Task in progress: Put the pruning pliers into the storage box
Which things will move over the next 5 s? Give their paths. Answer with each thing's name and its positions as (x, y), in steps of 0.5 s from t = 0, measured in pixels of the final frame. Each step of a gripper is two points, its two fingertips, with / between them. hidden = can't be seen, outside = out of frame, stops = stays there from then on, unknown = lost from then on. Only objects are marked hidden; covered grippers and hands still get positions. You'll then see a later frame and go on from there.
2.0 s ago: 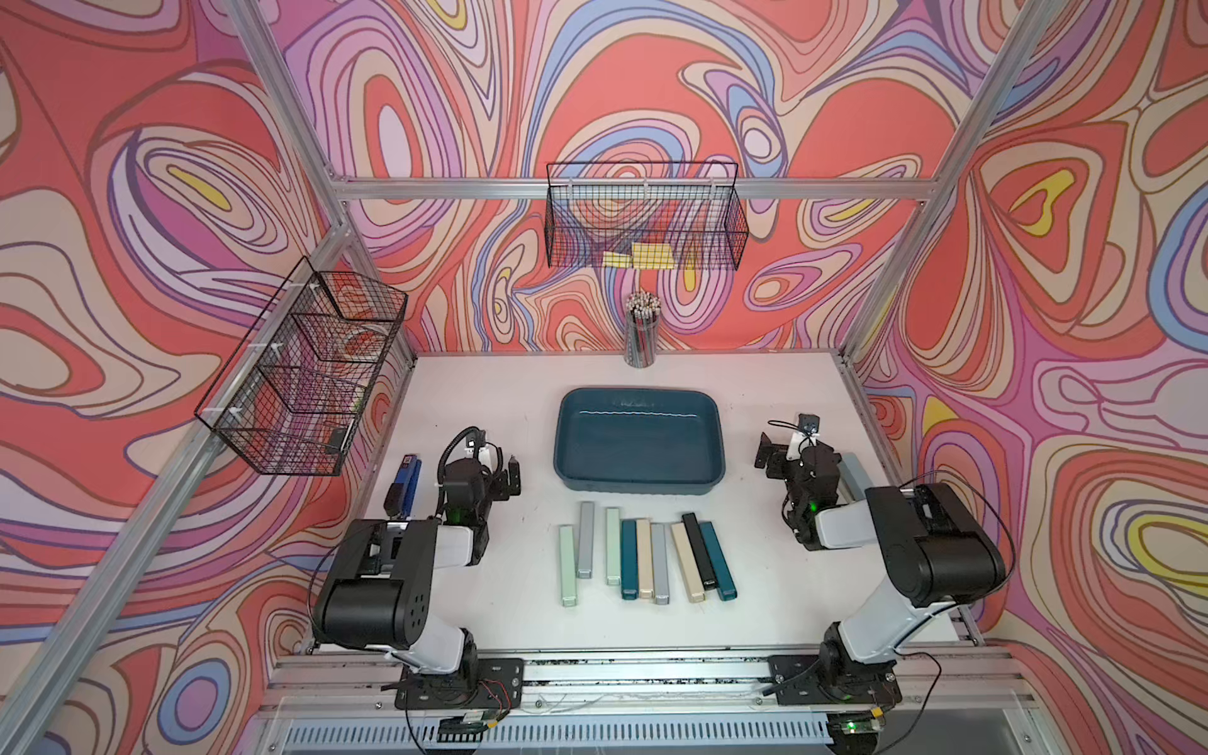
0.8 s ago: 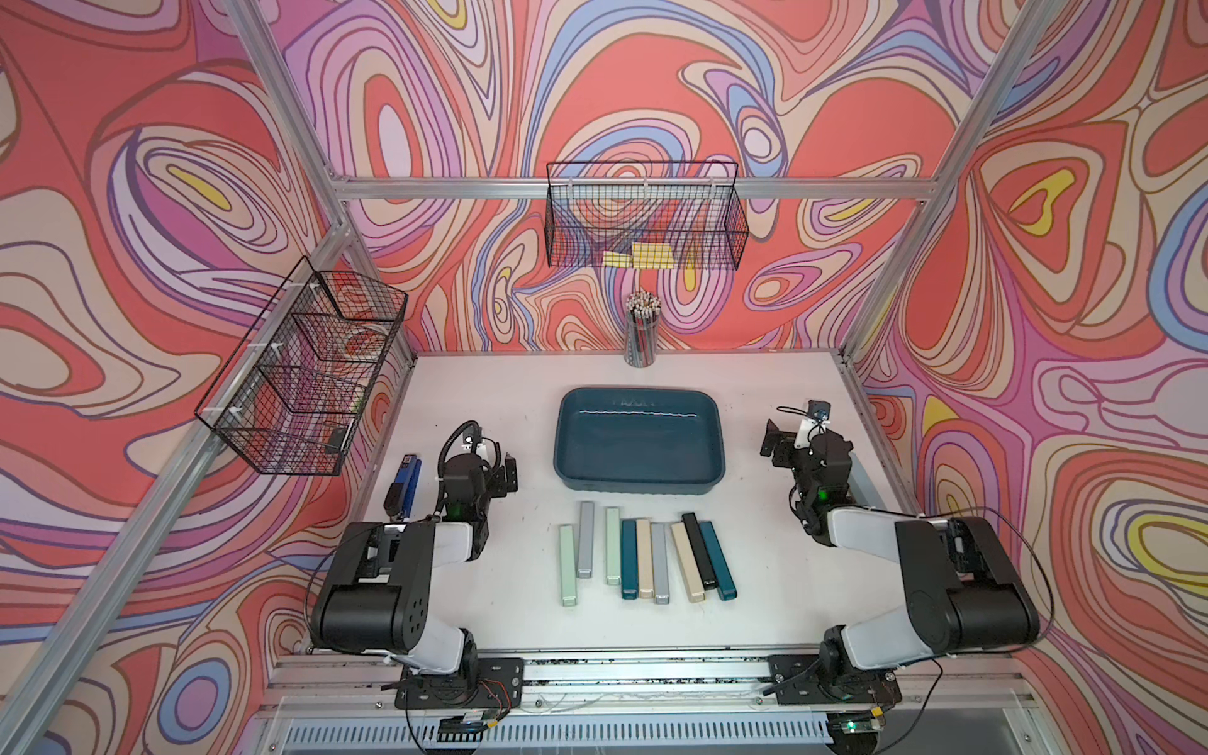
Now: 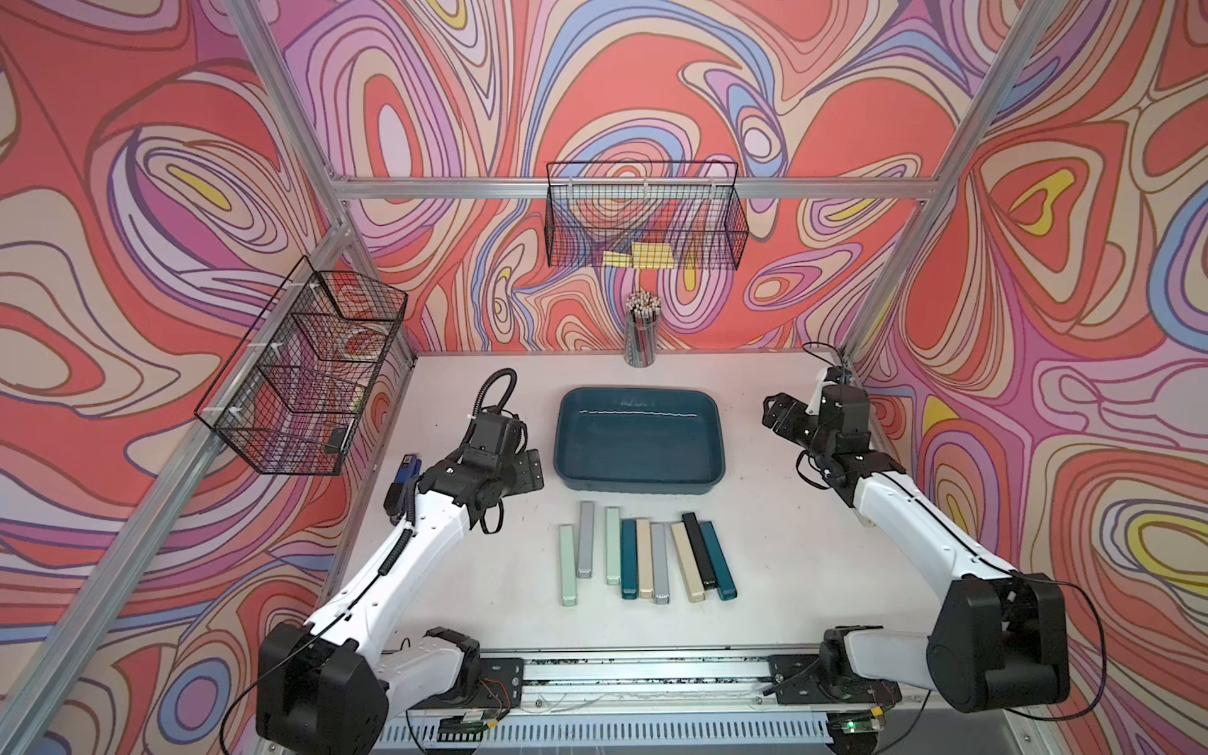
light green bar case: (568, 564) (568, 564) (568, 564) (568, 564) hidden (566, 564) (562, 562) (563, 544) (577, 467) (592, 430) (585, 425)
robot's left gripper: (492, 476)/(534, 468) (528, 561)/(564, 555) (547, 583)/(581, 579) (545, 596)/(578, 592) (542, 598)/(573, 597) (550, 584)/(573, 586) (557, 576)/(568, 577) (552, 561)/(565, 561) (571, 476)/(584, 475) (589, 436)/(600, 437) (581, 435)/(592, 434)
robot's right gripper: (766, 401)/(798, 417) (748, 387)/(773, 398) (743, 394)/(770, 405) (739, 397)/(766, 407) (737, 399)/(763, 410) (734, 400)/(760, 410) stops

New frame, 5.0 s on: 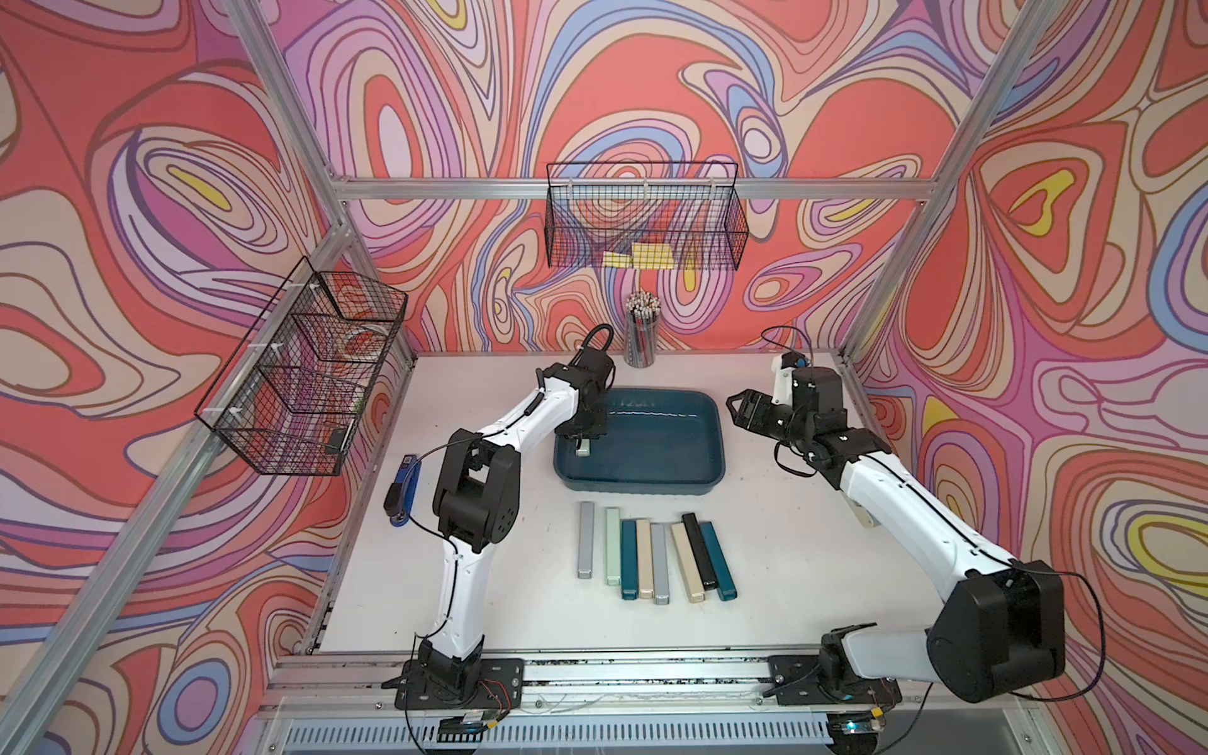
gray bar case: (585, 540) (585, 540) (585, 540) (585, 540) (585, 540) (585, 540) (585, 540) (585, 540) (589, 519) (598, 473) (607, 440)
robot's left gripper: (581, 435)/(592, 434) (579, 445)/(590, 445) (576, 443)/(586, 443) (570, 439)/(593, 438) (563, 416)/(590, 414) (560, 539)/(589, 541) (568, 548)/(597, 548) (579, 543)/(601, 543) (580, 543)/(592, 543) (592, 491)/(606, 492) (604, 433)/(616, 433)

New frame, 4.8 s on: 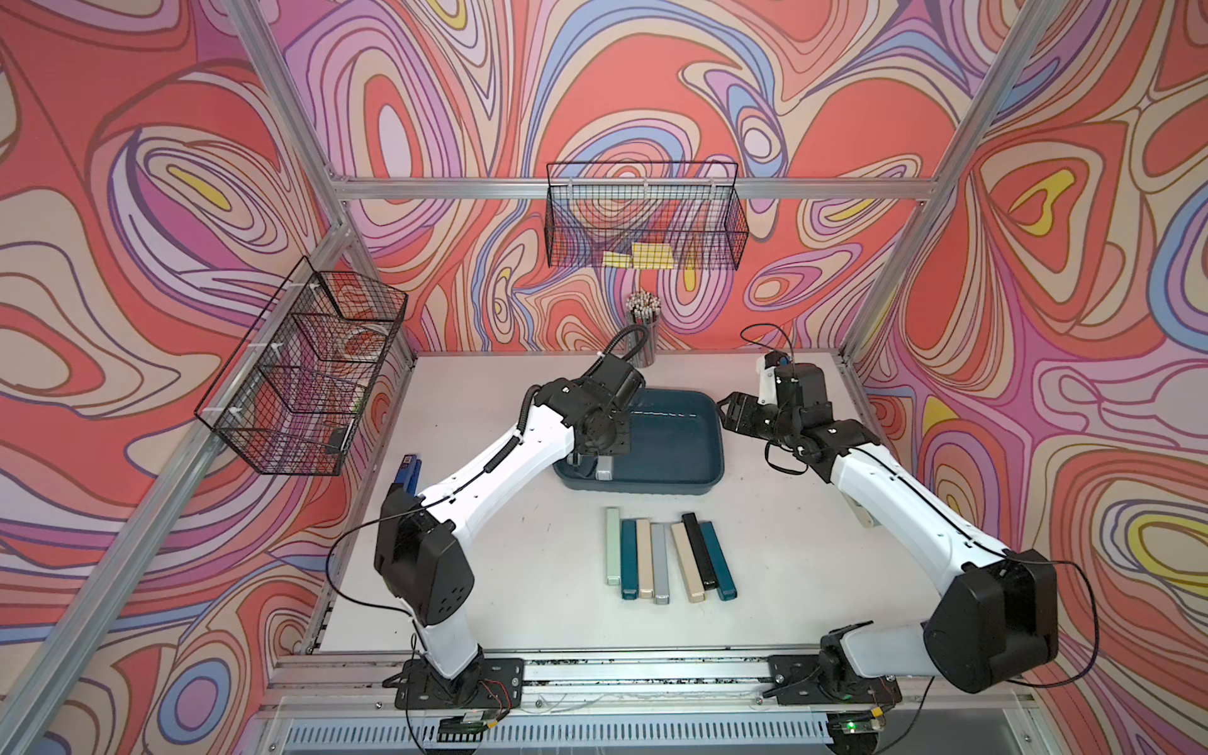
robot's left gripper: (602, 443)/(615, 443) (610, 426)/(622, 427) (606, 438)/(617, 439) (590, 434)/(601, 435) (588, 434)/(600, 434) (582, 425)/(604, 424) (571, 442)/(594, 441) (582, 547)/(607, 548) (593, 550)/(617, 549) stops

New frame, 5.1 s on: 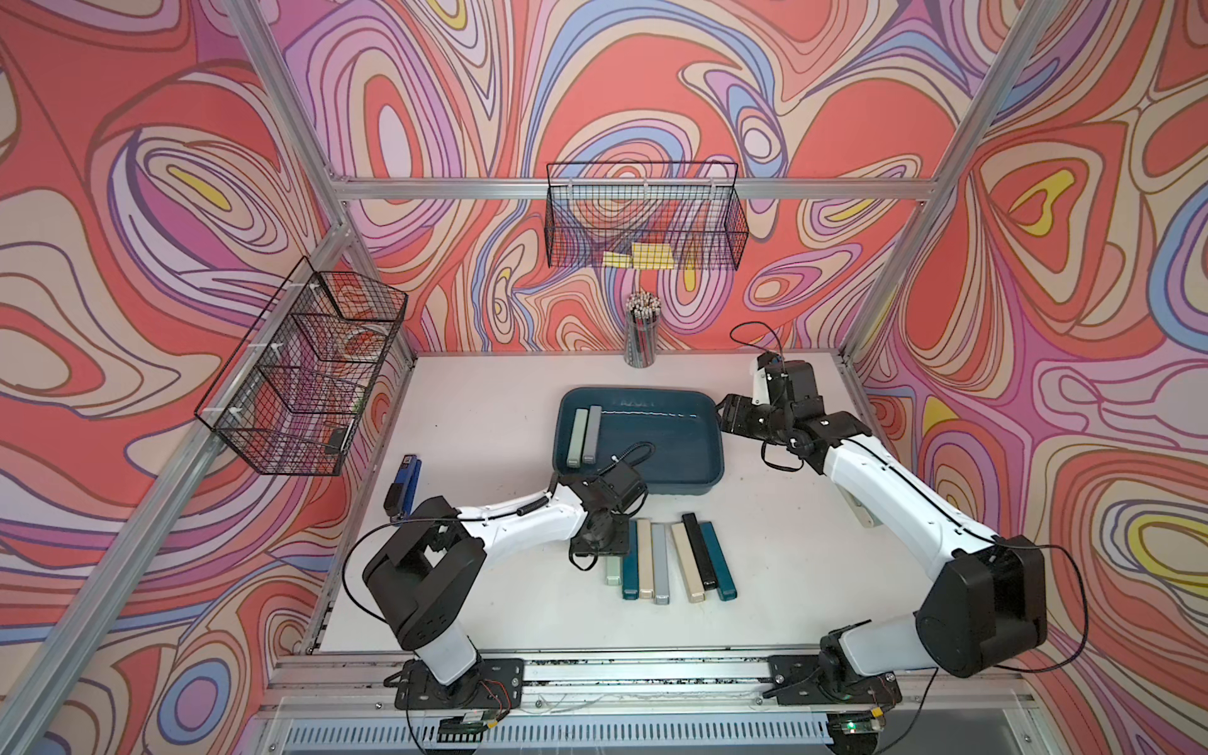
light green bar case: (611, 545) (607, 545) (603, 545) (611, 500) (623, 442) (618, 427) (616, 430) (611, 429) stops
robot's left gripper: (596, 549)/(621, 548) (591, 547)/(615, 547) (595, 547)/(608, 548) (608, 489)/(622, 490) (625, 428)/(638, 429) (614, 425)/(625, 426) (613, 431)/(624, 432) (606, 424)/(616, 425) (600, 428)/(615, 428) (605, 410)/(623, 409) (591, 455)/(615, 456)

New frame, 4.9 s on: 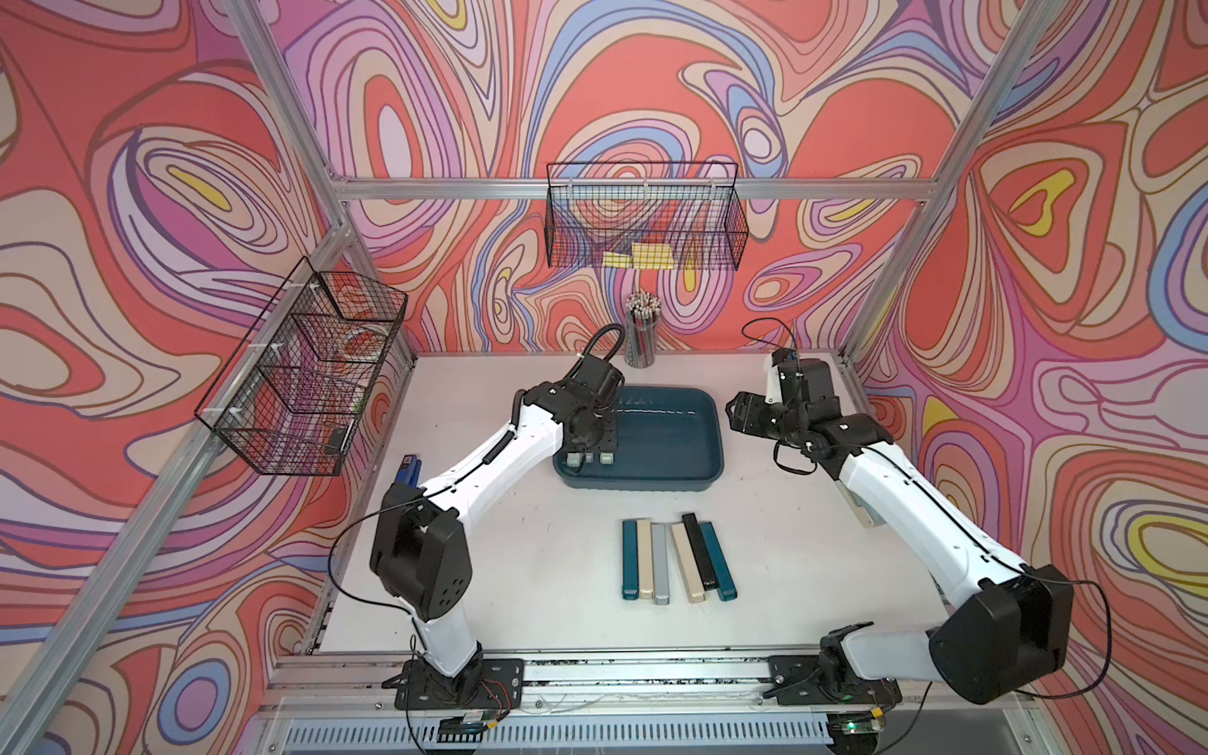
teal bar case: (629, 559) (629, 559) (629, 559) (629, 559) (627, 559) (624, 558) (620, 557) (617, 556) (623, 503) (640, 427) (634, 430)
robot's left gripper: (590, 442)/(612, 441) (592, 548)/(618, 552) (611, 568)/(638, 570) (609, 574)/(635, 576) (610, 569)/(636, 571) (610, 559)/(635, 562) (607, 557)/(628, 560) (609, 555)/(622, 557) (623, 506)/(637, 508) (635, 424)/(648, 425) (632, 430)/(643, 431)

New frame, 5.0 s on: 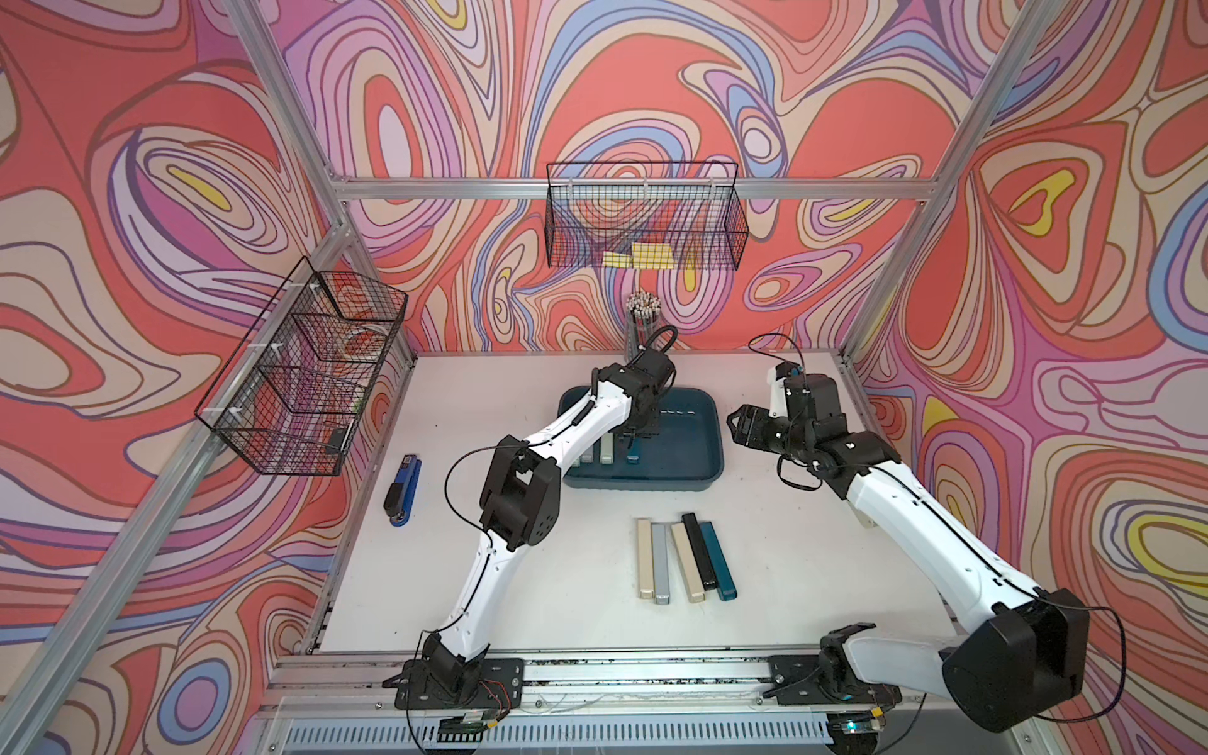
robot's left gripper: (632, 430)/(643, 431) (626, 435)/(637, 435) (614, 428)/(625, 428) (611, 429)/(625, 429) (607, 412)/(626, 412) (593, 453)/(616, 453) (598, 542)/(626, 546) (622, 559)/(650, 563) stops

